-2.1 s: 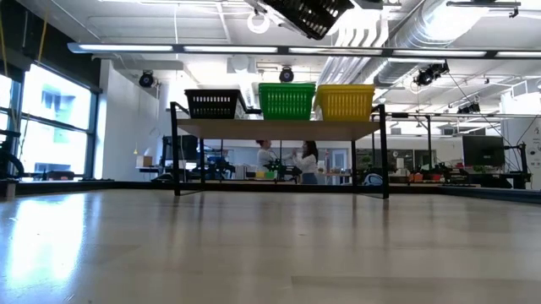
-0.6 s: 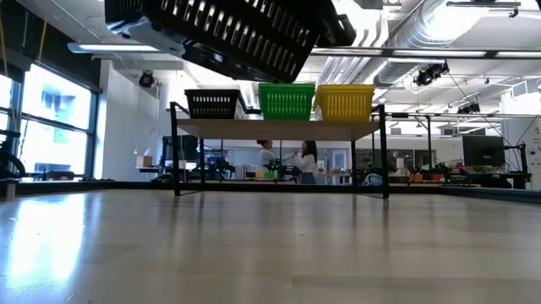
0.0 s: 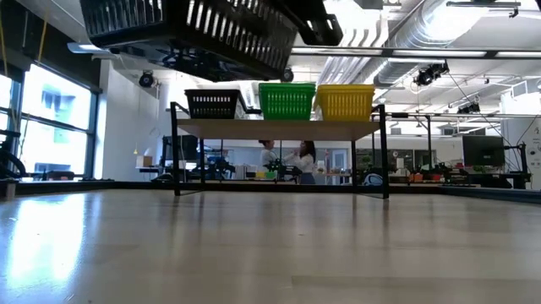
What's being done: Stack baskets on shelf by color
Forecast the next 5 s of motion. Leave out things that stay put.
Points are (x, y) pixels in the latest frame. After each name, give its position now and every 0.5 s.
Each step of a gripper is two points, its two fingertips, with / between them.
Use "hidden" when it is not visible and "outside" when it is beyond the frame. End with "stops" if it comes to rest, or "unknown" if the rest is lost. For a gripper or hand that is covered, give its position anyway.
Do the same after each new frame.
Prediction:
black slotted plastic basket: (193, 19) (161, 59) (161, 44) (201, 13) (202, 19) (210, 44) (214, 64) (217, 82) (217, 86) stops
robot's left gripper: (121, 10)/(118, 9) (115, 9)/(115, 9) outside outside outside (188, 26)/(188, 26) (197, 50)/(197, 50) (197, 61)/(197, 61) (204, 64)/(203, 66) (200, 59)/(199, 63) (215, 59)/(215, 62)
robot's right gripper: (263, 35)/(266, 40) (263, 25)/(273, 41) outside outside outside outside outside stops

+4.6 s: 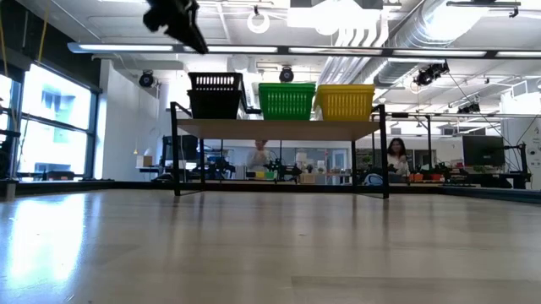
black slotted plastic basket: (216, 90) (216, 90) (216, 94) (216, 98) (216, 103) stops
robot's left gripper: (204, 52)/(202, 55) (214, 65)/(214, 68) (216, 65)/(215, 68) (214, 67)/(214, 70) (212, 66)/(212, 70) (199, 40)/(199, 36) (166, 60)/(166, 54) (142, 82)/(141, 75) (148, 80)/(145, 72) stops
robot's right gripper: outside outside outside outside outside outside (320, 2)/(325, 7) outside/(329, 4) outside (393, 16)/(394, 23) (410, 57)/(409, 66)

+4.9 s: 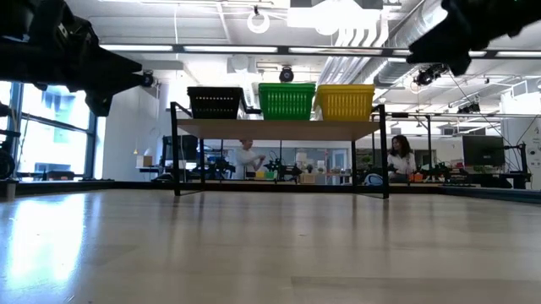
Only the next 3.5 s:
robot's right gripper: (406, 49)/(405, 57) (426, 72)/(422, 82) (432, 81)/(426, 90) stops

